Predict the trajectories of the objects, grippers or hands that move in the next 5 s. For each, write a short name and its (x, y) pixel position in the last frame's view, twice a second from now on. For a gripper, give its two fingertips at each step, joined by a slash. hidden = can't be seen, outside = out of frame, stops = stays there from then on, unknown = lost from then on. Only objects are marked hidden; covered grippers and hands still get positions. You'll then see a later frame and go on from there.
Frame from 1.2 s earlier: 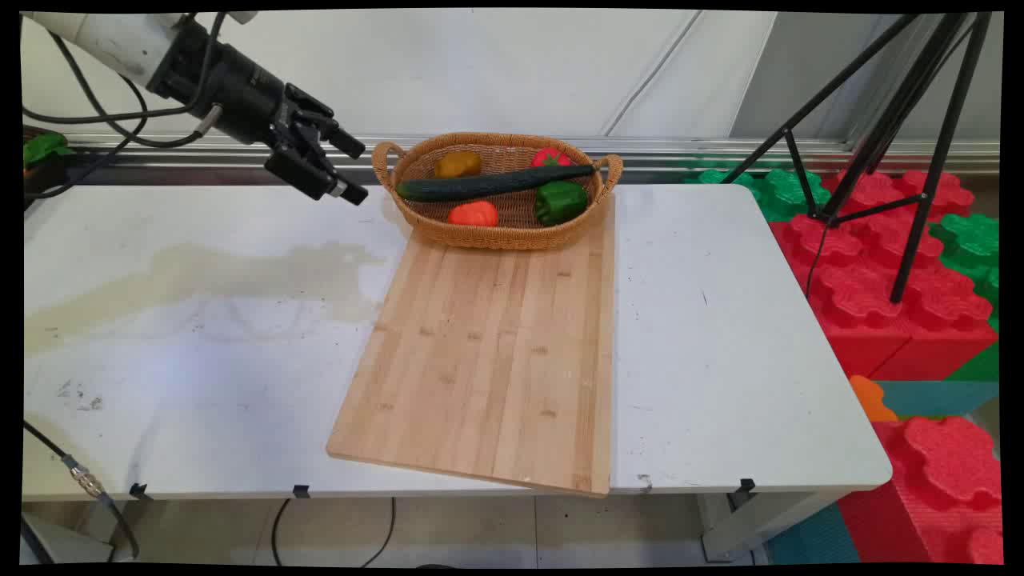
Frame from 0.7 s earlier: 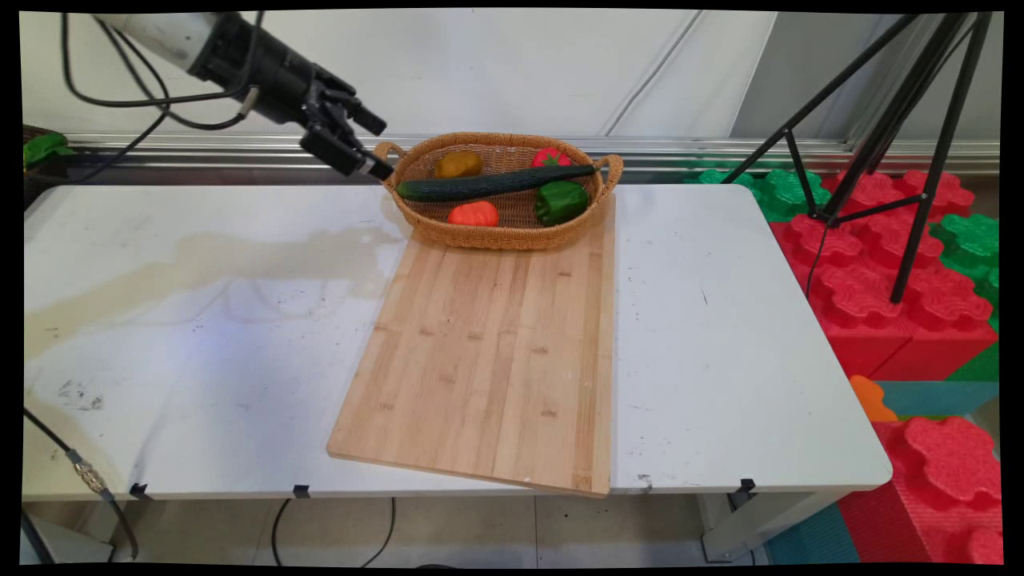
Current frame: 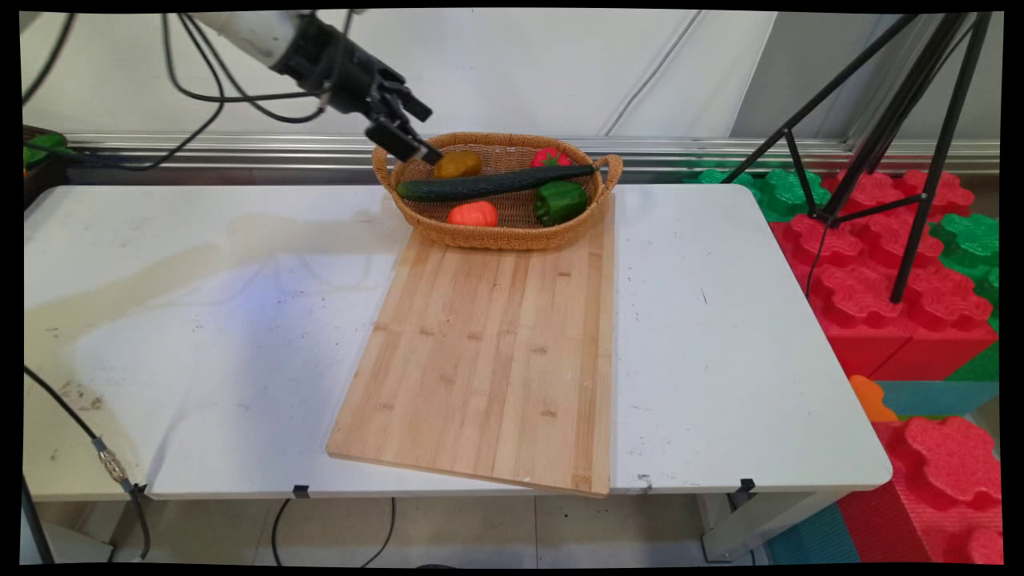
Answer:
dark green cucumber: (493, 184) (493, 184) (493, 184) (493, 184) (493, 184) (492, 179) (491, 171) (486, 146) (472, 135) (454, 145) (443, 180)
black robot gripper: (438, 158)/(429, 115) (474, 167)/(463, 125) (498, 179)/(488, 140) (511, 191)/(502, 154) (516, 195)/(510, 166) (516, 190)/(511, 167) (515, 182)/(510, 160) (511, 157)/(507, 135) (499, 146)/(496, 124) (482, 157)/(478, 133) (472, 193)/(471, 168)

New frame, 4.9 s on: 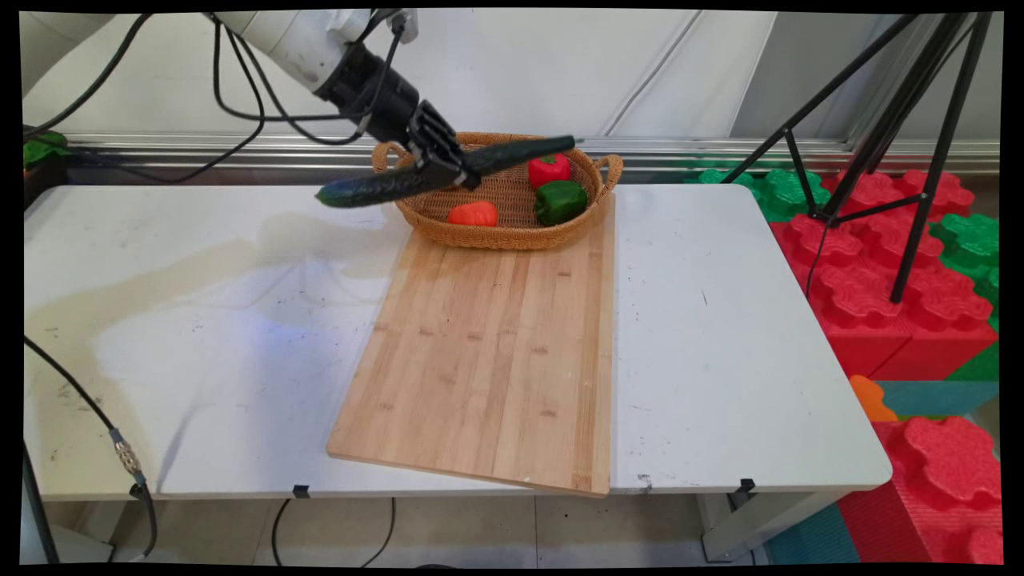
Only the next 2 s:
dark green cucumber: (443, 173) (443, 225) (454, 259) (466, 291) (478, 323)
black robot gripper: (472, 186)/(470, 162) (473, 238)/(472, 213) (484, 272)/(482, 247) (496, 305)/(492, 279) (507, 338)/(502, 312)

